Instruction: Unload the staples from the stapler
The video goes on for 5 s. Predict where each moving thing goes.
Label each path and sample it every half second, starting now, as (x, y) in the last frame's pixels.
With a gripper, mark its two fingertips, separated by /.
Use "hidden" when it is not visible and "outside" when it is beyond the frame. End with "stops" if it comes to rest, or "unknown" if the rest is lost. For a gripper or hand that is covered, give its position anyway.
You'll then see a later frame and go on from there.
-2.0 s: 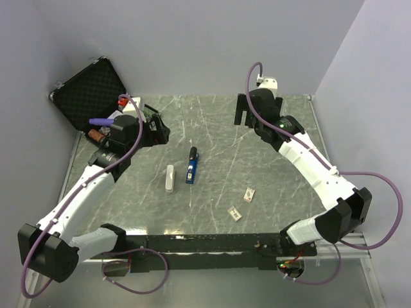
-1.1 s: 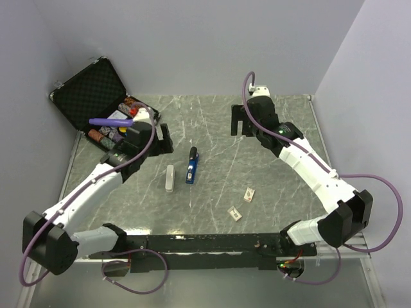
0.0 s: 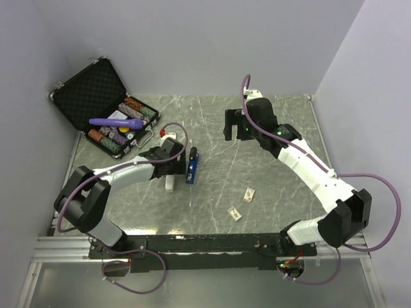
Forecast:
white stapler: (170, 178) (170, 178) (170, 180) (175, 176) (187, 182) (189, 187) (191, 192) (192, 196) (192, 196) (191, 190) (191, 187)
robot's left gripper: (161, 169)/(181, 169) (166, 171)/(177, 172) (169, 173)/(174, 173) (177, 164)/(183, 166) (195, 174)/(198, 177) (200, 182)/(201, 186) (200, 187)/(200, 192) (200, 187)/(201, 192) (199, 188)/(199, 193) (199, 171)/(199, 177) (201, 171)/(202, 177)
robot's right gripper: (225, 131)/(246, 129) (224, 132)/(245, 129) (224, 132)/(245, 130) (218, 138)/(238, 133) (212, 162)/(221, 154) (208, 178)/(210, 170) (204, 188)/(204, 180) (202, 191)/(202, 187) (202, 193)/(202, 190) (208, 203)/(208, 203) (207, 197)/(207, 197)

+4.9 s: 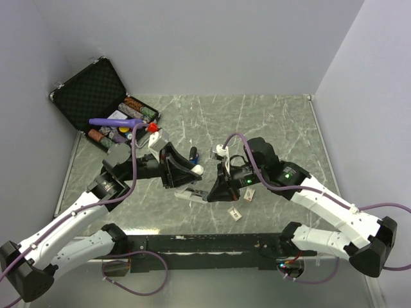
white stapler: (191, 187) (191, 187) (191, 188) (192, 179) (193, 175) (192, 174) (192, 176) (192, 183) (193, 187) stops
robot's left gripper: (201, 171)/(202, 176) (200, 175)/(201, 181) (200, 174)/(201, 180) (197, 162)/(200, 167) (196, 158)/(199, 161) (193, 155)/(197, 157) (192, 159)/(197, 160) (192, 166)/(197, 166) (194, 167)/(199, 168) (197, 166)/(202, 166) (201, 164)/(205, 164)
robot's right gripper: (207, 199)/(207, 199) (207, 190)/(207, 188) (207, 183)/(208, 181) (199, 169)/(199, 169) (196, 168)/(196, 168) (195, 173)/(195, 173) (194, 178)/(194, 178) (194, 186)/(194, 186) (195, 190)/(195, 190) (194, 193)/(194, 193) (193, 194)/(193, 194)

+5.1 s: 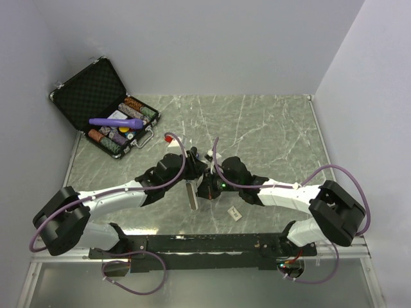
white stapler: (194, 188) (194, 183) (190, 177) (188, 170) (186, 169) (184, 169) (184, 169) (184, 171) (186, 177) (184, 177) (184, 167)
robot's left gripper: (201, 164)/(206, 164) (200, 159)/(204, 159) (194, 153)/(199, 153) (189, 143)/(195, 143) (187, 143)/(193, 143) (186, 144)/(192, 144) (187, 145)/(192, 145) (191, 149)/(196, 149) (194, 163)/(199, 165) (191, 164)/(196, 165) (186, 153)/(191, 154)
robot's right gripper: (193, 194)/(193, 194) (196, 190)/(196, 190) (208, 177)/(208, 177) (197, 197)/(197, 197) (191, 195)/(194, 191) (188, 191)/(192, 186) (188, 189)/(188, 189) (191, 188)/(191, 188) (205, 172)/(205, 172) (210, 171)/(210, 171) (203, 183)/(203, 183)

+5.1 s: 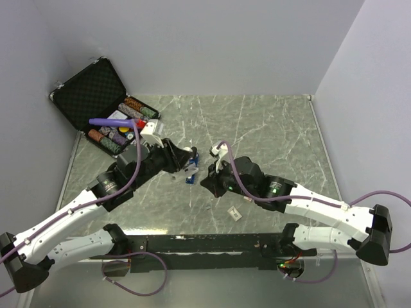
white stapler: (184, 166) (186, 164) (186, 163) (186, 162) (187, 161) (189, 158) (193, 162) (183, 151) (175, 128) (175, 121) (174, 124)
robot's left gripper: (186, 152)/(191, 153) (185, 148)/(190, 148) (188, 151)/(192, 151) (189, 148)/(194, 147) (194, 150)/(197, 149) (196, 145)/(199, 144) (198, 150)/(202, 150) (188, 137)/(194, 137) (173, 122)/(178, 121) (175, 114)/(180, 114) (173, 119)/(178, 119)
robot's right gripper: (201, 182)/(201, 182) (193, 173)/(193, 173) (193, 163)/(193, 163) (189, 165)/(189, 165) (189, 164)/(189, 164) (191, 159)/(191, 159) (197, 167)/(197, 167) (206, 171)/(206, 171) (207, 177)/(207, 177) stops

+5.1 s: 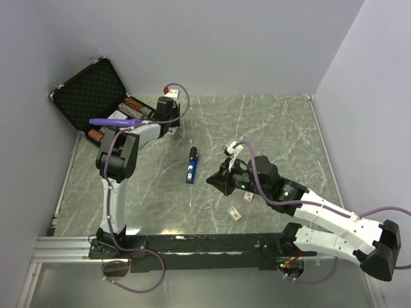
blue and black stapler: (192, 166) (192, 166) (192, 166) (192, 166) (192, 166) (192, 166) (195, 165) (200, 169) (201, 184) (200, 193) (197, 197)
robot's left gripper: (173, 119)/(178, 119) (170, 119)/(181, 120) (172, 114)/(187, 114) (182, 145)/(199, 147) (185, 150)/(201, 153) (186, 154)/(199, 157) (192, 157)/(198, 158) (203, 154)/(208, 156) (203, 173)/(207, 177) (203, 181)/(205, 186) (202, 188)/(203, 193)
robot's right gripper: (206, 180)/(206, 180) (205, 181)/(207, 178) (207, 179)/(214, 173) (217, 172)/(229, 165) (216, 172)/(228, 166) (216, 173)/(228, 166) (216, 173)/(228, 166) (219, 176)/(230, 168) (219, 180)/(226, 168) (215, 185)/(220, 173) (211, 190)/(214, 178)

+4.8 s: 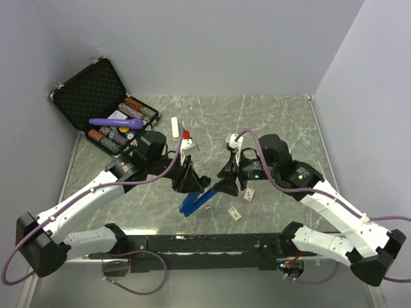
blue and black stapler: (198, 196) (197, 198) (196, 200) (192, 197) (189, 192) (190, 189) (192, 189) (193, 192) (196, 193) stops
robot's left gripper: (203, 186)/(204, 191) (202, 189)/(203, 194) (202, 188)/(203, 194) (200, 180)/(201, 185) (200, 169)/(202, 173) (204, 168)/(206, 173) (206, 175)/(207, 180) stops
robot's right gripper: (213, 187)/(217, 175) (208, 191)/(210, 183) (207, 191)/(208, 188) (213, 203)/(213, 200) (206, 207)/(207, 204) (209, 200)/(210, 197) (211, 193)/(212, 190) (212, 192)/(213, 189) (217, 185)/(217, 183) (217, 180)/(217, 180) (212, 176)/(212, 176)

